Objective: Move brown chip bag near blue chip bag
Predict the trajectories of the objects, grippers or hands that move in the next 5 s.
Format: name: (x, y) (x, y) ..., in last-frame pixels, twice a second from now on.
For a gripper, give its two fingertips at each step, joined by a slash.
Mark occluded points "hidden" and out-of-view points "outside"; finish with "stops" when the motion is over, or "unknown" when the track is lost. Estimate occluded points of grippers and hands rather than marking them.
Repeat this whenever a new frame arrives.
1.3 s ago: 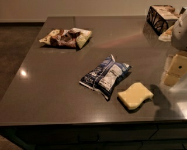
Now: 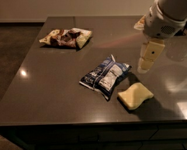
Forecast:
robot gripper: (141, 72)/(135, 28) (129, 67)/(123, 26) (117, 62)/(111, 25) (105, 57)/(103, 26) (91, 50)/(97, 25) (77, 47)/(86, 26) (68, 45)/(78, 27) (63, 44)/(73, 28) (65, 45)/(72, 32) (68, 46)/(73, 36) (72, 42)/(75, 35)

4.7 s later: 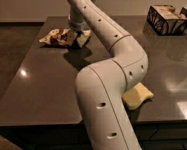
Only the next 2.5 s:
brown chip bag: (66, 38) (68, 36) (69, 34) (73, 34) (81, 38) (86, 40)
robot gripper: (69, 46)/(73, 37) (74, 41)/(77, 34) (78, 36)/(81, 31) (84, 33)/(86, 30) (93, 36)/(95, 32) (99, 38)/(101, 34)

